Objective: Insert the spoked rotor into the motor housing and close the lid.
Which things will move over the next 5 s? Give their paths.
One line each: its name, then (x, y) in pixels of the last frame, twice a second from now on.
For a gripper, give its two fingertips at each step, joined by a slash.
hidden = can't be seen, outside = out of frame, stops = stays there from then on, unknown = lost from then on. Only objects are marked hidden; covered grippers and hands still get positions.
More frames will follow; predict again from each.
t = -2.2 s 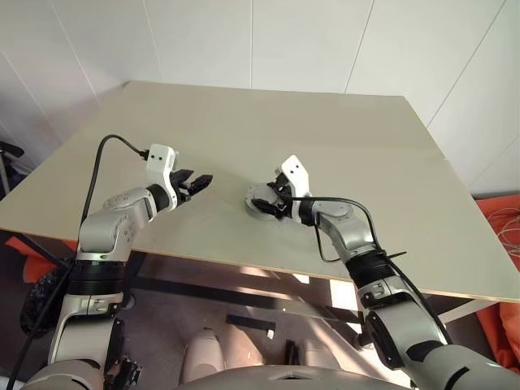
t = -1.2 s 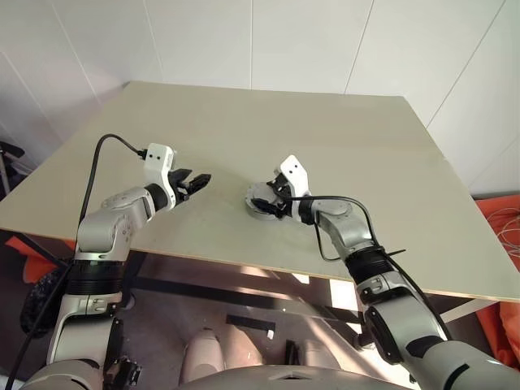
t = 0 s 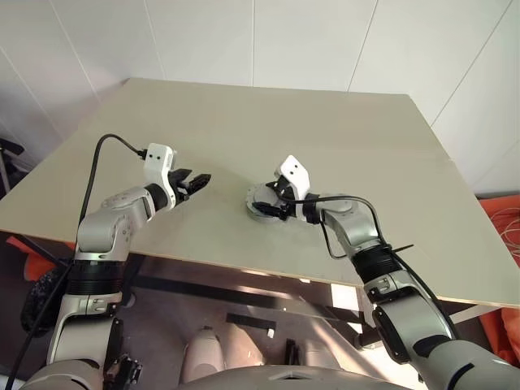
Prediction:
left gripper: (211, 175)/(193, 170) (211, 175)/(193, 170) (211, 175)/(193, 170) (211, 175)/(193, 170) (211, 175)/(193, 170) (211, 175)/(193, 170) (212, 175)/(193, 171) (213, 175)/(194, 171) (217, 175)/(198, 171) (233, 174)/(227, 182) (262, 188)/(256, 196)

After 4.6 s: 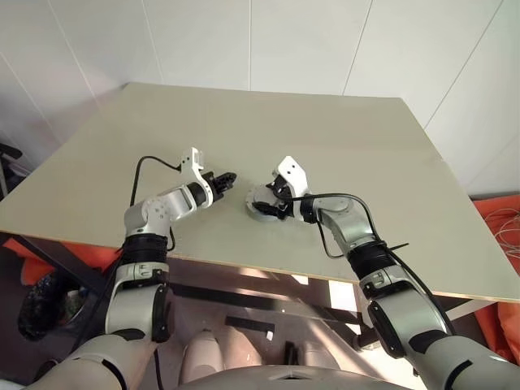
grey round lid: (264, 200) (264, 200) (264, 201) (265, 202) (266, 202) (267, 203) (269, 203) (270, 204) (264, 203) (253, 202) (245, 201)
grey round motor housing: (264, 205) (264, 205) (264, 205) (265, 206) (266, 207) (267, 208) (269, 208) (270, 209) (264, 208) (253, 206) (245, 205)
left gripper: (236, 174)/(232, 184) (264, 189)/(257, 196) (268, 194)/(260, 199) (267, 193)/(259, 199) (267, 193)/(259, 199) (267, 193)/(259, 198) (266, 193)/(258, 199) (264, 195)/(256, 200) (260, 195)/(252, 200) (256, 194)/(248, 200) (252, 190)/(245, 198)
right gripper: (252, 204)/(266, 185) (251, 204)/(266, 185) (251, 204)/(266, 186) (252, 205)/(269, 184) (264, 192)/(281, 173) (274, 193)/(289, 187) (277, 202)/(290, 207) (279, 197)/(295, 210) (268, 194)/(282, 212) (257, 189)/(270, 211) (246, 191)/(259, 213)

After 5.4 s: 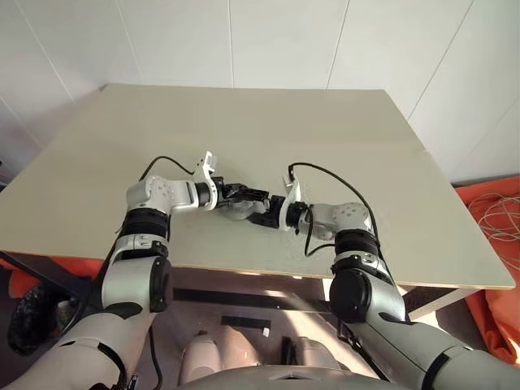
grey round motor housing: (239, 203) (240, 199) (243, 195) (243, 194) (242, 194) stops
left gripper: (247, 188)/(241, 196) (246, 192)/(239, 197) (245, 191)/(236, 197) (238, 189)/(231, 195) (236, 191)/(228, 197) (232, 193)/(226, 198) (229, 195)/(223, 200) (227, 196)/(222, 201) (225, 196)/(220, 201) stops
right gripper: (236, 193)/(246, 218) (240, 184)/(253, 210) (248, 175)/(258, 198) (253, 171)/(261, 193) (252, 173)/(260, 195) (250, 177)/(260, 197) (243, 180)/(254, 200) (238, 181)/(250, 201) (232, 181)/(246, 202) (230, 182)/(243, 203) (233, 186)/(244, 202)

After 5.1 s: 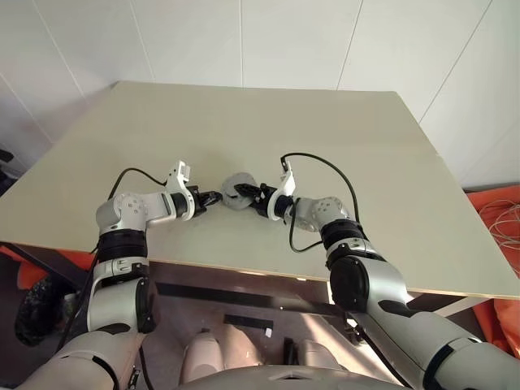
grey round lid: (239, 188) (245, 171) (247, 158) (250, 156) (248, 156) (242, 152) (238, 149) (237, 148) (236, 148) (232, 148) (216, 153)
grey round motor housing: (239, 193) (245, 175) (247, 162) (250, 160) (248, 161) (242, 157) (238, 154) (237, 153) (236, 153) (232, 153) (216, 157)
left gripper: (223, 195)/(218, 201) (227, 197)/(220, 203) (227, 181)/(220, 190) (222, 166)/(217, 177) (222, 154)/(217, 168) (233, 145)/(228, 168) (238, 136)/(234, 168) (236, 138)/(232, 166) (233, 140)/(229, 164) (229, 142)/(225, 163) (215, 146)/(211, 167)
right gripper: (234, 187)/(244, 202) (240, 167)/(247, 186) (244, 155)/(249, 174) (248, 153)/(253, 173) (246, 154)/(251, 173) (239, 149)/(246, 170) (236, 145)/(242, 167) (235, 145)/(241, 167) (234, 145)/(240, 167) (234, 143)/(241, 164) (243, 135)/(249, 156)

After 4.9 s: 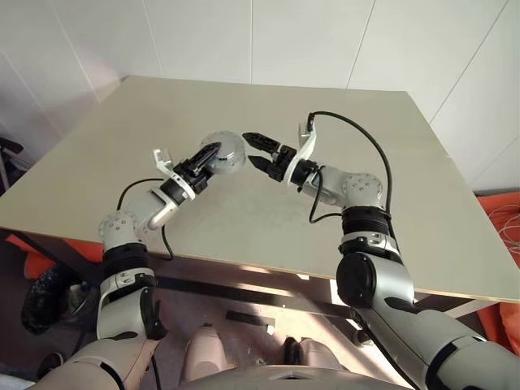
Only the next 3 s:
grey round lid: (223, 149) (188, 165) (176, 178) (176, 180) (178, 184) (186, 187) (185, 187)
grey round motor housing: (223, 154) (189, 169) (177, 181) (177, 183) (178, 187) (186, 190) (185, 190)
left gripper: (221, 143)/(217, 164) (191, 159)/(188, 177) (178, 170)/(175, 188) (179, 171)/(175, 190) (188, 173)/(182, 195) (221, 189)/(210, 208) (239, 194)/(228, 202)
right gripper: (242, 135)/(248, 156) (247, 134)/(253, 154) (251, 134)/(257, 154) (251, 135)/(257, 155) (251, 136)/(257, 156) (250, 139)/(258, 159) (251, 146)/(262, 161)

